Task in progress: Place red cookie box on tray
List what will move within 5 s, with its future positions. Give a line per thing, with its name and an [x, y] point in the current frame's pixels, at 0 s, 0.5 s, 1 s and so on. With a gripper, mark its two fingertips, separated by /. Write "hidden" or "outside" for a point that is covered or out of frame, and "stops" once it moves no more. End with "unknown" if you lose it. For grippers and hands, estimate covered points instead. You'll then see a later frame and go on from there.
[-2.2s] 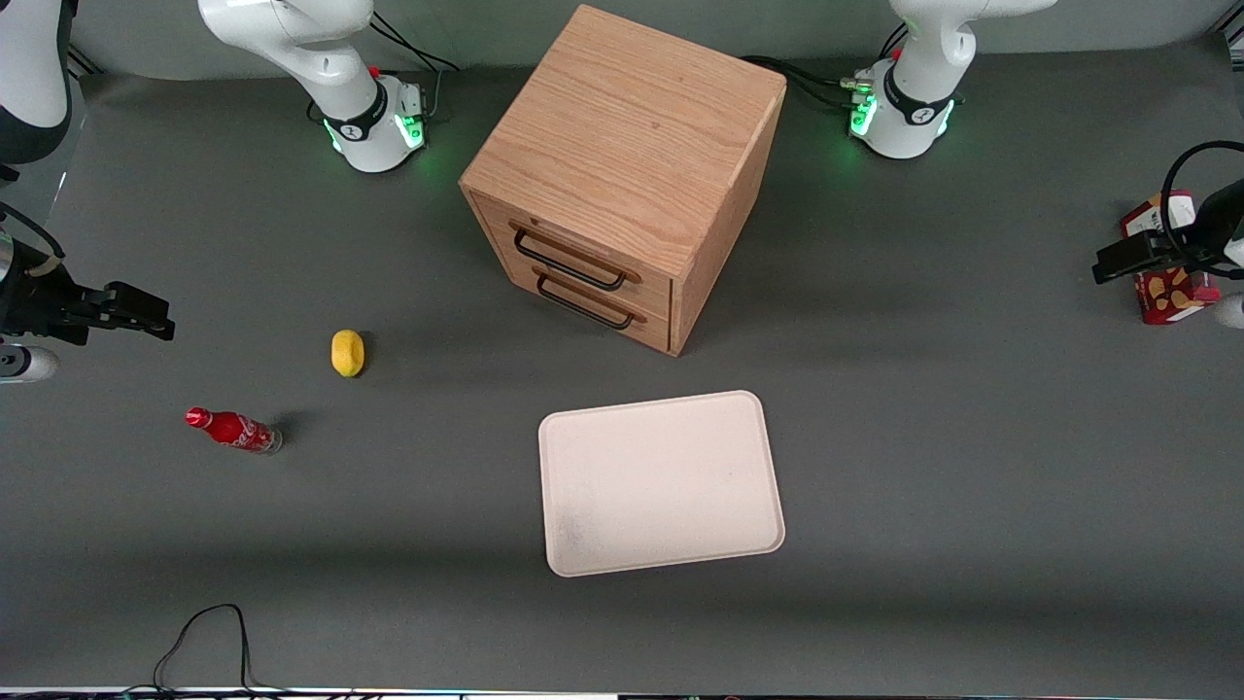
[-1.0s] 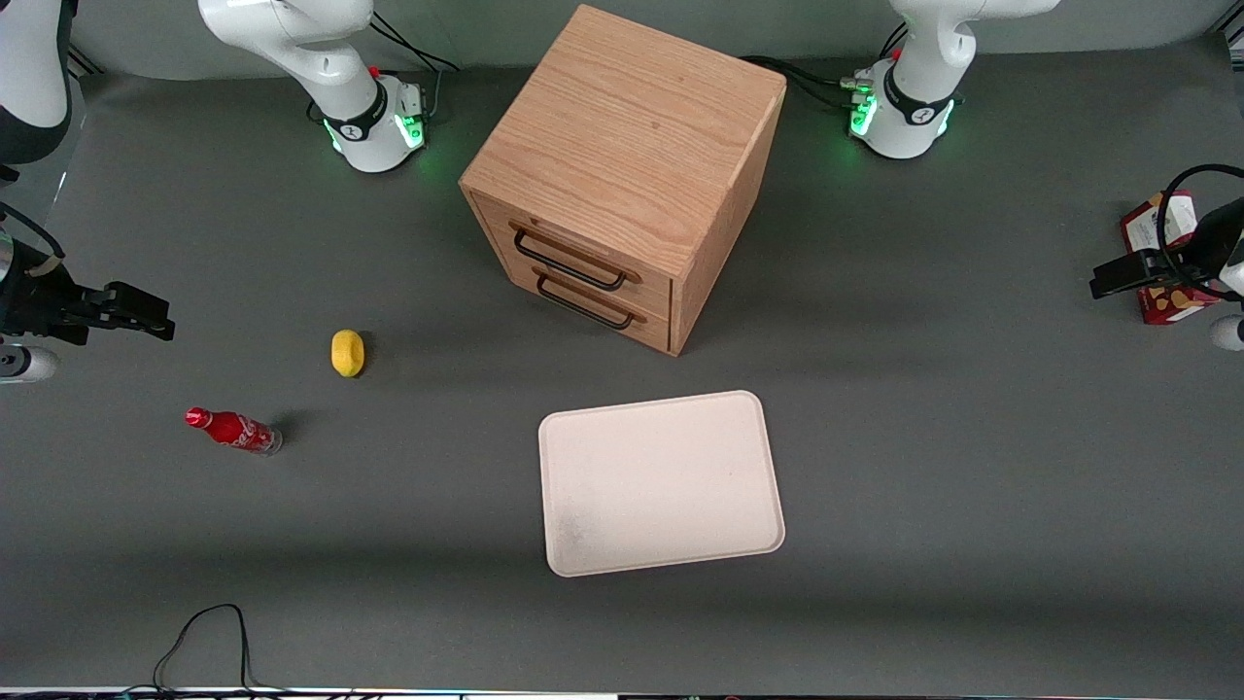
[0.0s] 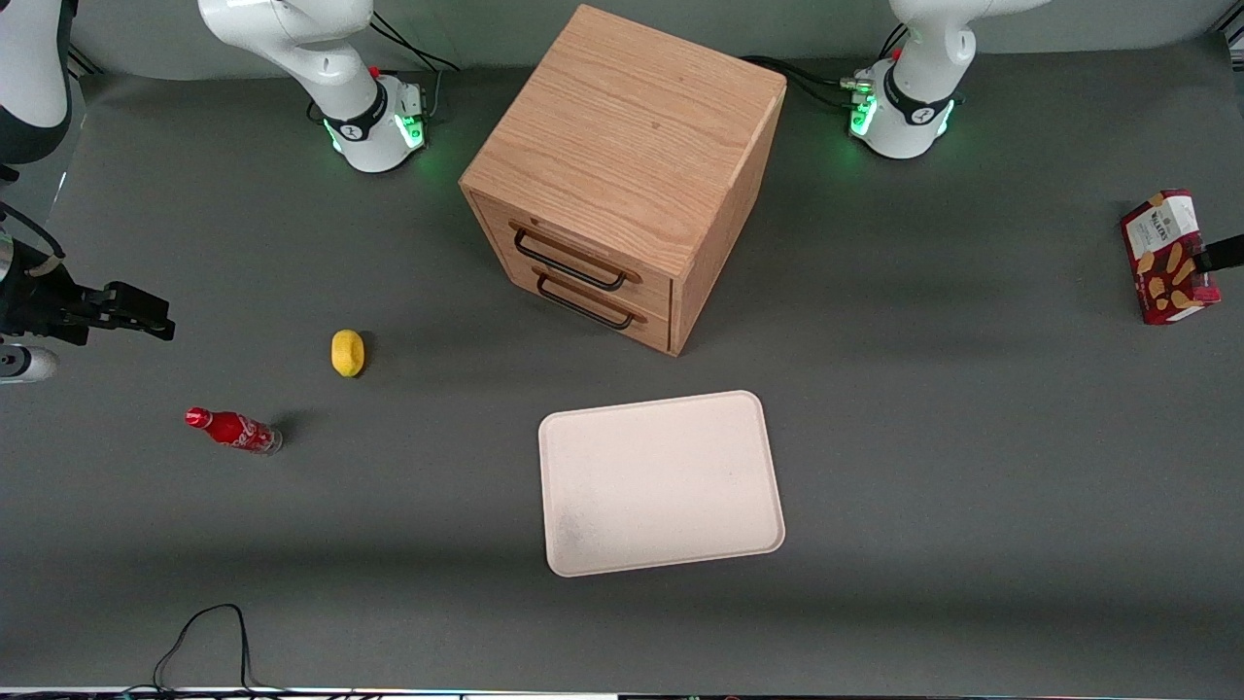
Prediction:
gripper: [1194, 266]/outside outside outside outside [1196, 236]/outside [1164, 246]/[1218, 247] [1158, 249]/[1211, 250] [1167, 250]/[1190, 251] [1182, 253]/[1183, 253] outside outside

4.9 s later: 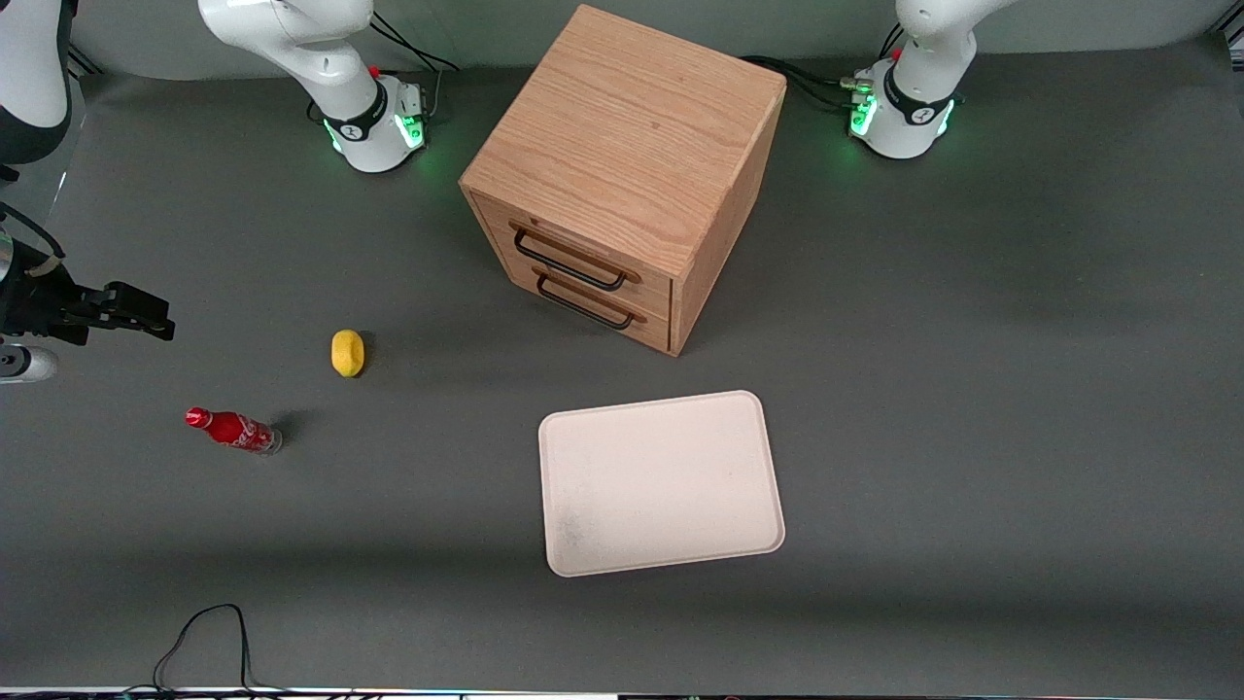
red cookie box: hidden [1229, 260] [1063, 330] [893, 400] [799, 446] [779, 453] [759, 459] stops
gripper: outside outside [1063, 321]/[1066, 321] [888, 399]/[890, 398] [802, 444]/[804, 443] [763, 451]/[764, 451] [755, 454]/[757, 454] [738, 461]/[780, 452] [734, 464]/[789, 453] [803, 465]/[861, 449] [965, 424]/[1028, 410]

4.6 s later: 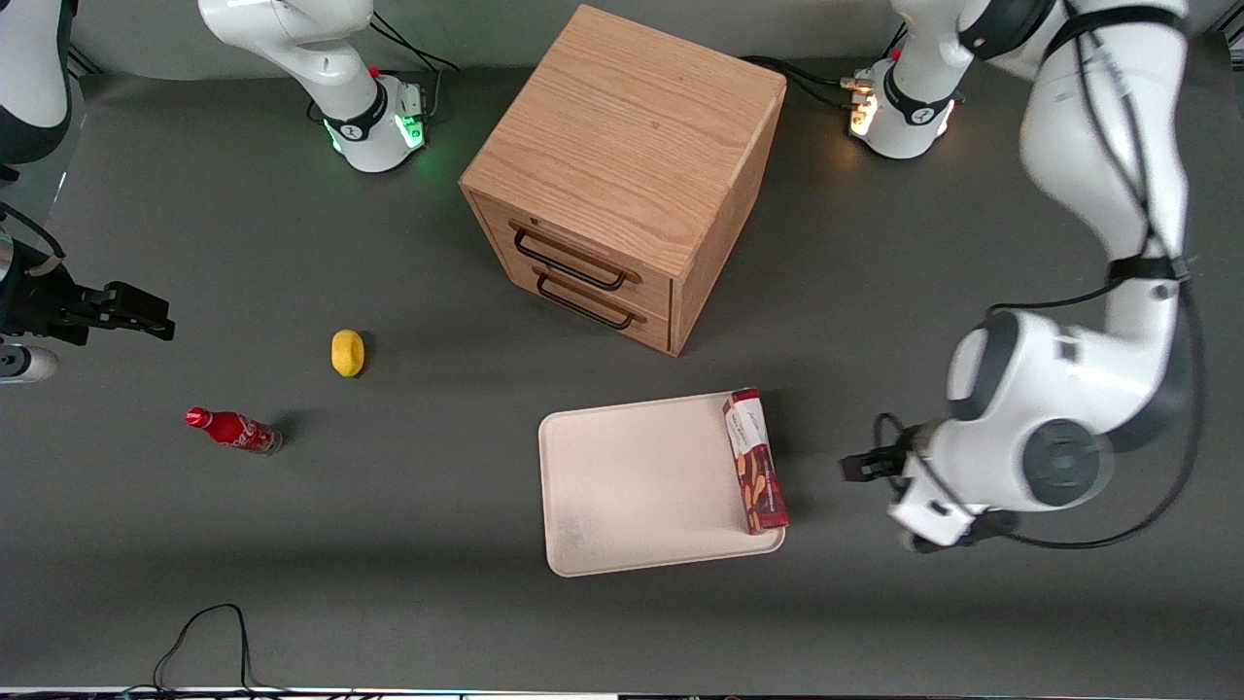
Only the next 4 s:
gripper: [850, 463]/[910, 448] [998, 401]/[1062, 387] [1045, 346]/[1114, 329] [1072, 311]/[1144, 292] [1083, 306]/[1157, 287] [1067, 303]/[1142, 286] [1079, 297]/[1157, 280] [1087, 288]/[1162, 277] [1077, 285]/[1152, 272]

